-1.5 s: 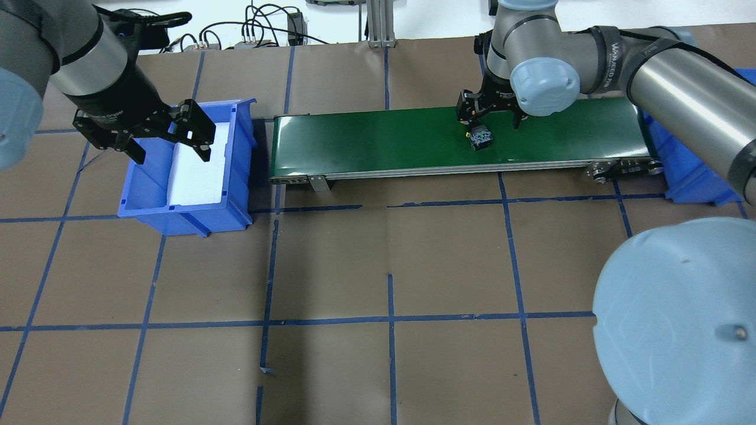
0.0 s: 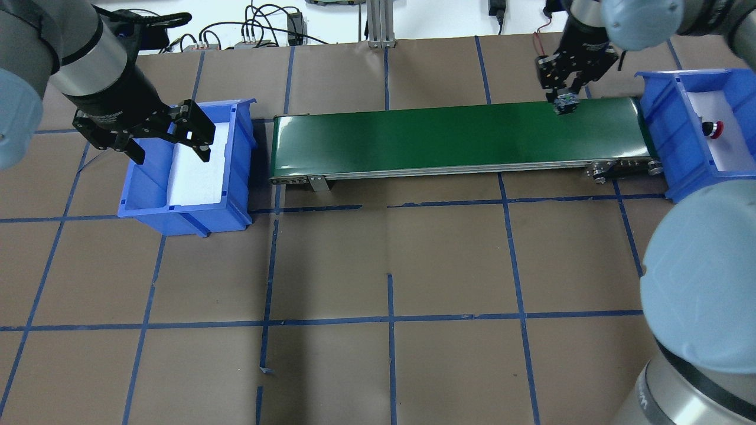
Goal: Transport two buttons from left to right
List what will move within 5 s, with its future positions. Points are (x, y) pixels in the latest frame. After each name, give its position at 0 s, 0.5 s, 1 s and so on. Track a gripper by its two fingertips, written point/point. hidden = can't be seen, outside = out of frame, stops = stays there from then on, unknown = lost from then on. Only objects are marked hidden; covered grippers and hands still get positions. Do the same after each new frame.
yellow-capped black push button: (566, 103) (667, 96) (739, 92) (754, 94) (752, 88) (730, 95) (706, 103) (714, 105) (724, 106) stops
robot's left gripper: (146, 159)/(206, 156) (145, 158)/(205, 156) (145, 158)/(205, 156) (145, 158)/(205, 156) (144, 158)/(204, 156) (143, 157)/(203, 156) (142, 156)/(202, 155) (127, 156)/(189, 159) (137, 153)/(198, 153) (143, 158)/(203, 157) (144, 159)/(203, 157)
robot's right gripper: (549, 101)/(569, 98) (662, 89)/(684, 87) (748, 100)/outside outside (752, 96)/outside (730, 89)/(751, 86) (724, 89)/(746, 85) (715, 83)/outside (692, 61)/(737, 52) (661, 55)/(710, 43) (637, 89)/(689, 77)

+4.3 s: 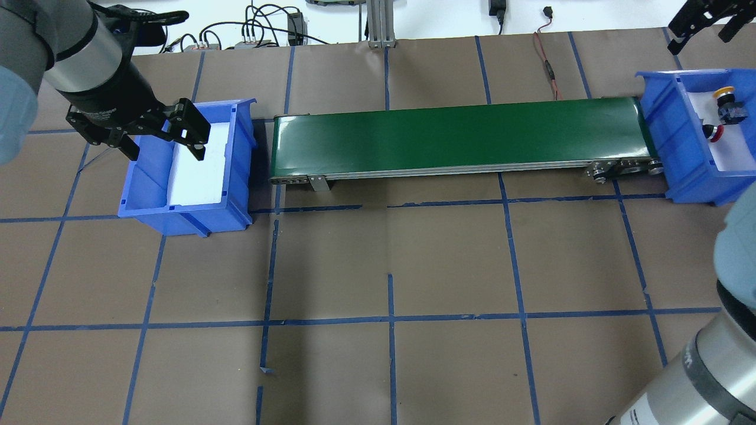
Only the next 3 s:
robot's right gripper: (675, 51)/(722, 40) (646, 78)/(696, 66) (613, 89)/(670, 78) (558, 92)/(618, 82) (550, 99)/(610, 89) (554, 100)/(616, 91) (553, 99)/(616, 95)

